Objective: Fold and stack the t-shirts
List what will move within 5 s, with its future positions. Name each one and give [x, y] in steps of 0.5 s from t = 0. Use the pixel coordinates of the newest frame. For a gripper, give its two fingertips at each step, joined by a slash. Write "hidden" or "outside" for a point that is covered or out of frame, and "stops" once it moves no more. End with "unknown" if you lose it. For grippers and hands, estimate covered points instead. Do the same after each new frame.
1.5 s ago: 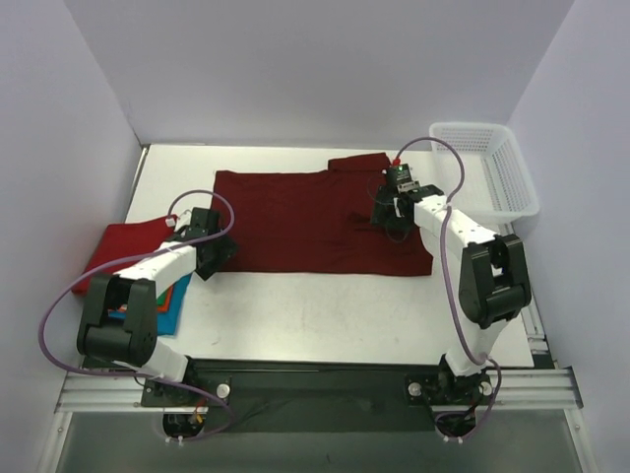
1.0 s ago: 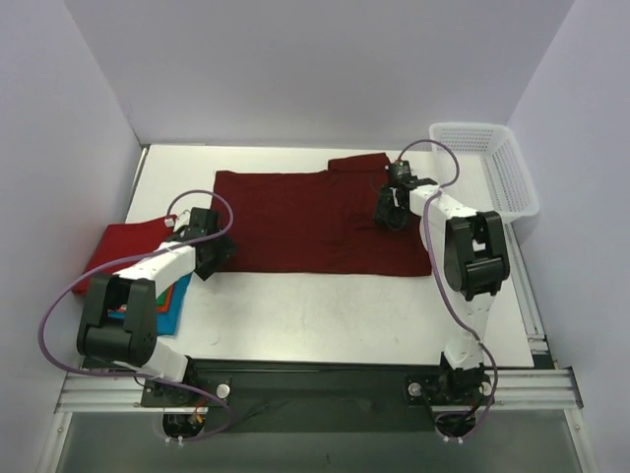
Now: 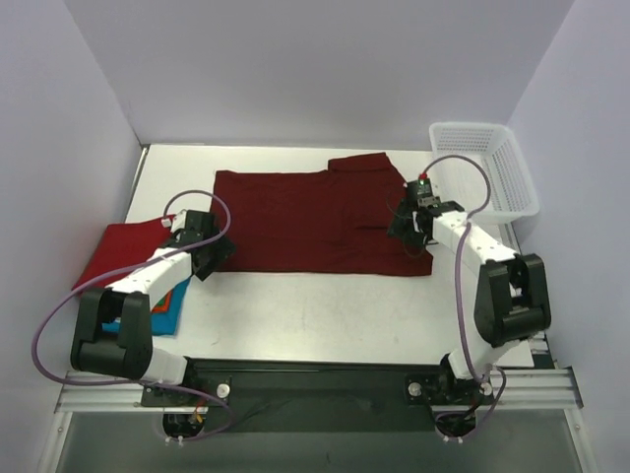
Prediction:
dark red t-shirt: [321, 220] [321, 220] [321, 220] [321, 220] [321, 220] [320, 229] [320, 254] [319, 265] [319, 271] stops
left gripper: [232, 251]/[203, 280] [227, 256]/[199, 283] [222, 260]/[196, 286] [217, 263]/[200, 282] [214, 266]/[203, 281] [208, 273]/[199, 287] [201, 296]/[190, 313] [203, 291]/[181, 321] [211, 282]/[184, 315] [219, 276]/[191, 304] [221, 276]/[193, 302]
right gripper: [389, 233]/[414, 247] [403, 252]/[429, 269] [417, 270]/[443, 291] [419, 270]/[440, 288] [424, 270]/[435, 283] [432, 276]/[442, 289] [440, 299]/[449, 312] [435, 298]/[456, 323] [402, 276]/[430, 298] [363, 256]/[391, 266] [345, 255]/[371, 263]

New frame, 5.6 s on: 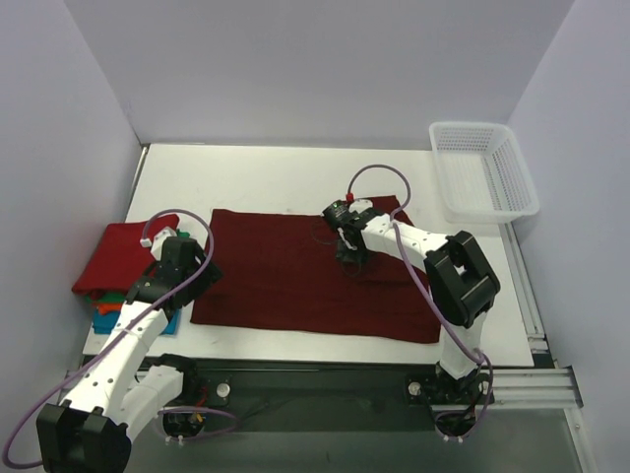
left gripper: [222, 275]/[194, 301] [222, 275]/[195, 301] [223, 274]/[196, 300] [227, 263]/[197, 291] [233, 212]/[206, 237] [235, 204]/[209, 226] [236, 196]/[212, 215] [235, 193]/[214, 211] [234, 195]/[217, 212] [235, 195]/[214, 214] [235, 190]/[209, 214]
right gripper: [336, 256]/[360, 263] [336, 261]/[357, 267] [332, 265]/[352, 272] [334, 255]/[360, 261] [371, 217]/[400, 228] [375, 211]/[403, 224] [379, 206]/[405, 220] [382, 203]/[407, 218] [387, 204]/[411, 219] stops

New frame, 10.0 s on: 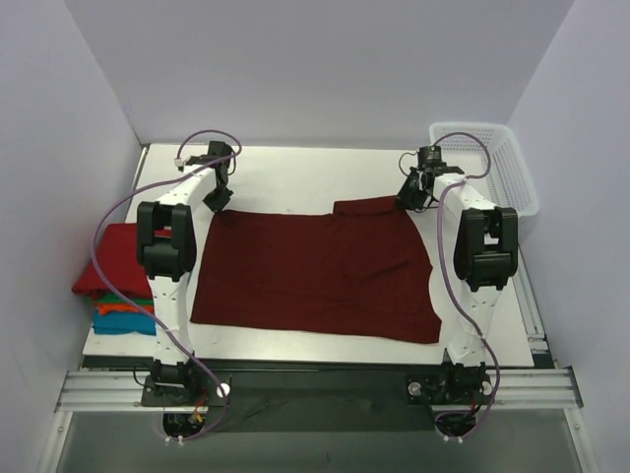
dark red t-shirt: [319, 271] [319, 271] [319, 270] [318, 276] [318, 284] [318, 289] stops
left gripper: [228, 198]/[215, 213] [229, 197]/[216, 212] [226, 197]/[214, 212] [219, 207]/[208, 221] [211, 221]/[202, 234] [209, 235]/[200, 249] [207, 245]/[198, 259] [205, 252]/[196, 266] [212, 252]/[188, 280] [221, 251]/[193, 278] [226, 251]/[197, 279]
right gripper: [398, 200]/[405, 208] [398, 198]/[405, 206] [403, 191]/[409, 198] [411, 217]/[418, 225] [417, 239]/[424, 247] [419, 264]/[426, 272] [418, 275]/[425, 283] [420, 282]/[428, 290] [415, 293]/[445, 316] [366, 295]/[394, 310] [345, 301]/[367, 311]

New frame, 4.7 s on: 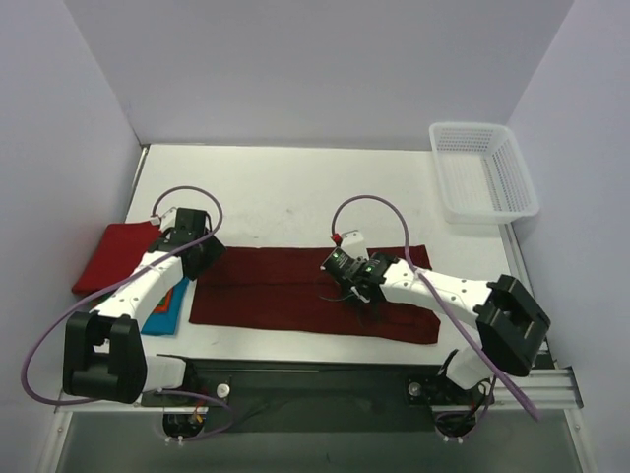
left gripper: [224, 250]/[196, 278] [228, 252]/[198, 279] [231, 255]/[200, 281] [236, 258]/[204, 282] [240, 260]/[207, 283] stops
right gripper: [344, 296]/[370, 307] [349, 302]/[370, 313] [352, 304]/[373, 314] [358, 297]/[381, 305] [363, 292]/[391, 297] [357, 300]/[389, 305] [349, 300]/[378, 306] [342, 297]/[368, 305] [348, 297]/[371, 305] [345, 301]/[373, 304] [345, 304]/[378, 304]

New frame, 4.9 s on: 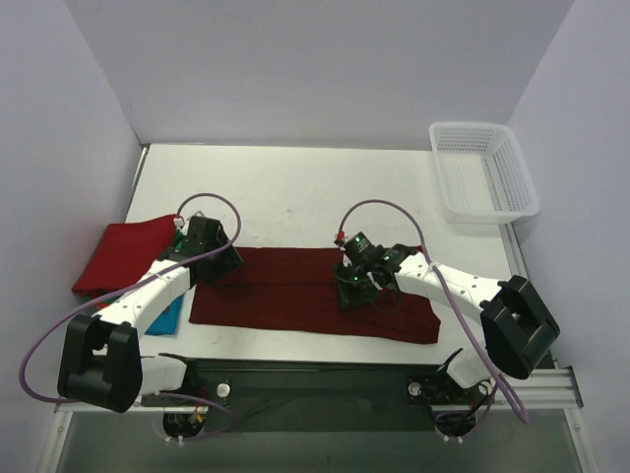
left gripper: [242, 261]/[209, 284] [245, 263]/[211, 285] [249, 266]/[216, 286] [249, 266]/[216, 286] [249, 266]/[216, 286] [249, 266]/[216, 286] [252, 269]/[219, 287] [263, 279]/[232, 293] [278, 294]/[247, 305] [291, 302]/[262, 319] [349, 328]/[317, 336]
right gripper: [341, 305]/[374, 304] [373, 299]/[404, 313] [403, 322]/[430, 339] [402, 327]/[424, 341] [401, 326]/[420, 338] [402, 322]/[417, 333] [405, 322]/[423, 334] [398, 311]/[427, 328] [388, 282]/[417, 298] [376, 258]/[405, 275] [335, 218]/[365, 222]

